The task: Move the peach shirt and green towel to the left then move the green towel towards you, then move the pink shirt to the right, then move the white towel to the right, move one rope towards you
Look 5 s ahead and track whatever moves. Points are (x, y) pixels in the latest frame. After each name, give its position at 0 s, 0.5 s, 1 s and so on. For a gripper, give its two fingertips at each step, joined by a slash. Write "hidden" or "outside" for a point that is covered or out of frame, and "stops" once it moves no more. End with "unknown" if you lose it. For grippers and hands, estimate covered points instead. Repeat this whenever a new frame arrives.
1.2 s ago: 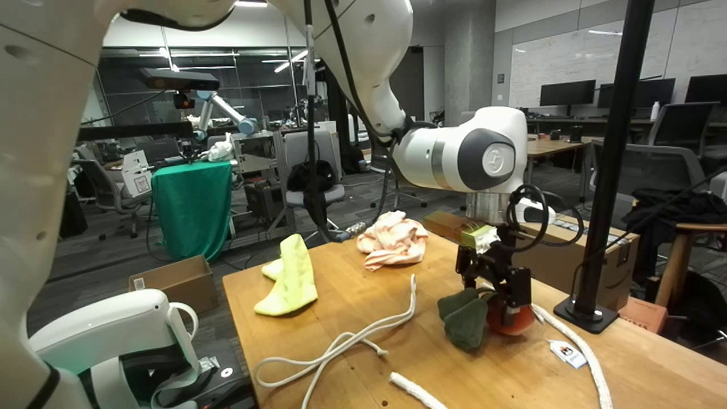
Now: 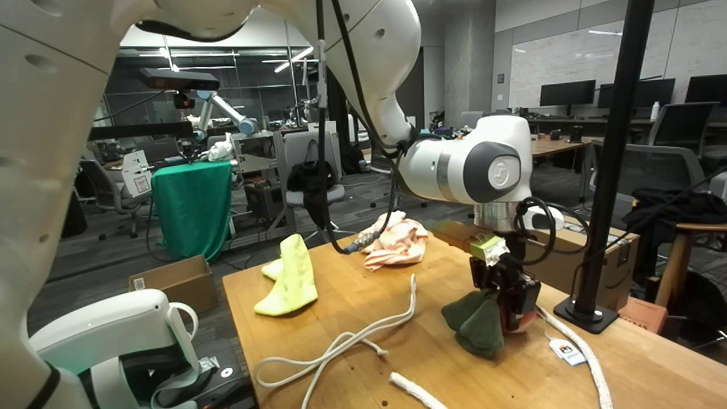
red plush vegetable with green leaves: (488, 322) (493, 328) (494, 335) (484, 342) (480, 343) stops
gripper: (513, 329)/(492, 315) (516, 330)/(508, 325) (510, 339)/(502, 334) (501, 346)/(493, 341) (502, 348)/(486, 336) (508, 351)/(469, 325) (499, 319)/(458, 293) (517, 293)/(471, 268) (533, 245)/(476, 225) (512, 177)/(445, 163) (489, 148)/(420, 132)

